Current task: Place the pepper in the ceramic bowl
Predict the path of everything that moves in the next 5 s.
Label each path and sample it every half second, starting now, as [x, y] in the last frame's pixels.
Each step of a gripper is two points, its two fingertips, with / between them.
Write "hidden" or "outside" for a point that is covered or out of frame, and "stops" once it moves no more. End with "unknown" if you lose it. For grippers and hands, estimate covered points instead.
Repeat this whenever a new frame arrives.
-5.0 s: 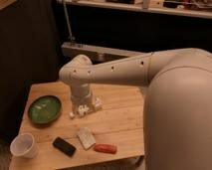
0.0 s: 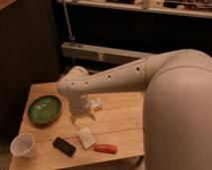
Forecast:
robot's right gripper: [73, 121]/[93, 117] [72, 124]/[93, 119] [72, 127]/[92, 122] [71, 130]/[92, 125] [72, 131]/[92, 125] [78, 133]/[94, 120] [79, 135]/[95, 122] [80, 139]/[95, 124] [86, 148]/[99, 130] [94, 151]/[108, 134] [97, 153]/[111, 136]

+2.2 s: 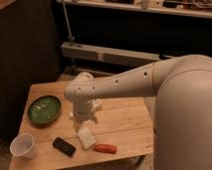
robot's right gripper: [76, 130]/[95, 122] [79, 135]/[94, 121] [79, 136]/[96, 123] [82, 142]/[96, 127] [91, 149]/[104, 132] [93, 153]/[106, 135] [98, 153]/[113, 137] [100, 154]/[114, 139] [100, 155]/[115, 140] [101, 155]/[116, 142] [103, 155]/[115, 144]

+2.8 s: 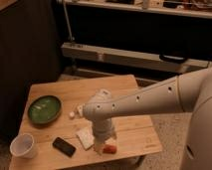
robot's right gripper: [97, 153]/[111, 136] [99, 154]/[114, 139] [100, 155]/[114, 140] [100, 155]/[115, 141] [102, 155]/[116, 142] [104, 154]/[114, 145] [100, 157]/[116, 140] [101, 158]/[117, 140] [99, 159]/[114, 139] [100, 160]/[114, 141] [101, 161]/[114, 142]

